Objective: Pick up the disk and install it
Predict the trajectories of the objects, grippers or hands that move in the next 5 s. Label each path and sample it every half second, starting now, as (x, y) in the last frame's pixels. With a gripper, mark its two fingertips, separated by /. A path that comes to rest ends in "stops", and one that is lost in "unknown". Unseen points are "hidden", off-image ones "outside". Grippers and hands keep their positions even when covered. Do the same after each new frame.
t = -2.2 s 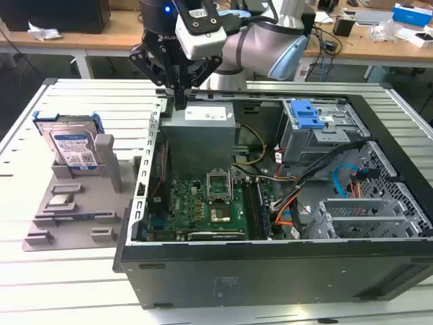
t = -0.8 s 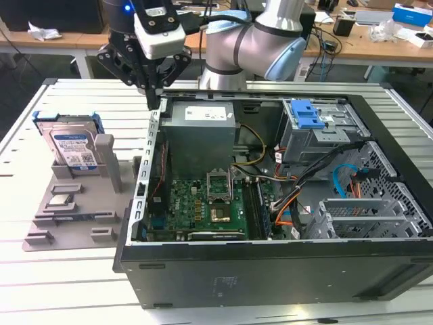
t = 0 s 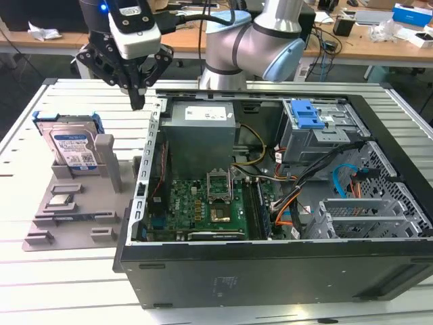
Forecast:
gripper: (143, 107)/(143, 107) (136, 107)/(136, 107) (130, 107)/(129, 107) (123, 107)/(123, 107) (117, 107)/(117, 107) (111, 107)/(111, 107) (105, 107)/(105, 107) (98, 107)/(98, 107) (91, 107)/(91, 107) (85, 107)/(85, 107) (80, 107)/(80, 107)

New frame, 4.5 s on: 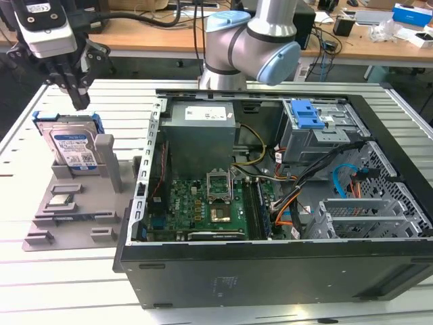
gripper: (85, 107)/(85, 107) (80, 107)/(80, 107) (75, 107)/(75, 107) (67, 107)/(67, 107) (56, 107)/(56, 107) (43, 107)/(43, 107) (39, 107)/(39, 107) stops

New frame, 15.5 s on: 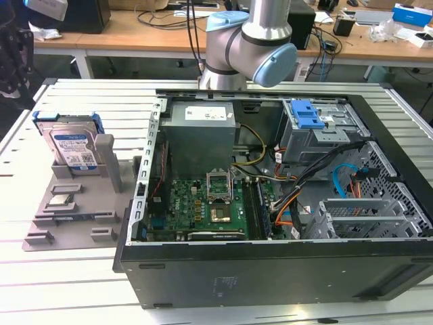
gripper: (29, 108)/(29, 108) (29, 108)/(29, 108) (31, 106)/(28, 110) (33, 102)/(25, 114) (35, 100)/(23, 115) (36, 98)/(26, 113) (39, 95)/(30, 110) (43, 100)/(36, 115) (47, 101)/(40, 115) (50, 104)/(44, 118) (55, 110)/(49, 124)

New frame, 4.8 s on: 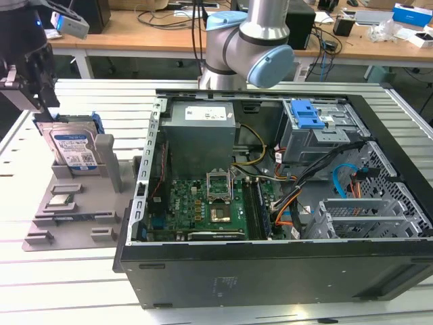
gripper: (53, 108)/(48, 122) (57, 113)/(51, 126) (59, 117)/(53, 131) (62, 121)/(56, 135) (65, 125)/(60, 139) (67, 129)/(62, 142) (68, 129)/(63, 143) stops

